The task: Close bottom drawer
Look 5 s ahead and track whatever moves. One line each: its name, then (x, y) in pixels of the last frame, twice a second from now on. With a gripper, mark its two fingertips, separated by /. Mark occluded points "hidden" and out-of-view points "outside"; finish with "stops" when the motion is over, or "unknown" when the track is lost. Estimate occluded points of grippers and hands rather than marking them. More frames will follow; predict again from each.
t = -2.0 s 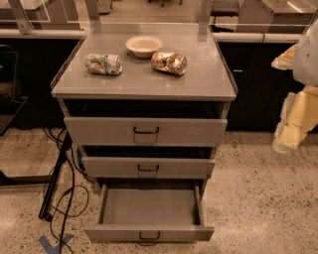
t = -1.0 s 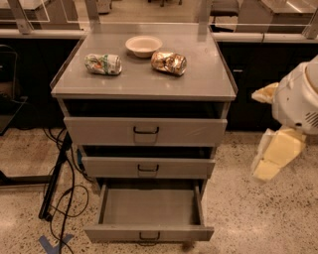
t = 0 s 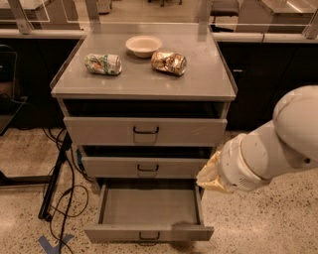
robot gripper with yellow fingers: (197, 177)/(198, 184) (199, 188)/(200, 193) (198, 190)/(199, 196) (196, 196)/(197, 202) (195, 207)/(196, 212) (193, 217)/(195, 222) (192, 230)/(195, 235) (190, 233)/(192, 237) (183, 237)/(187, 241) (183, 234)/(186, 239) (182, 232)/(185, 237)

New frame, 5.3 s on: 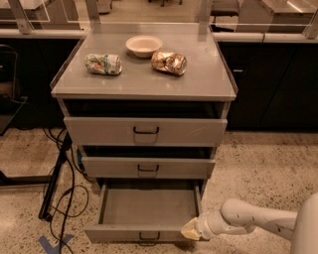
gray drawer with black handle: (150, 212) (150, 212) (150, 212) (150, 212) (150, 212) (150, 212) (150, 208) (150, 197) (150, 191) (150, 189) (151, 187)
robot gripper with yellow fingers: (181, 230)/(184, 235) (181, 232)/(184, 237) (181, 235)/(184, 239) (181, 237)/(184, 241) (181, 238)/(184, 242) (181, 238)/(183, 242) (186, 229)/(176, 249) (182, 212)/(170, 236) (179, 202)/(167, 228) (177, 195)/(166, 223) (175, 189)/(164, 217)

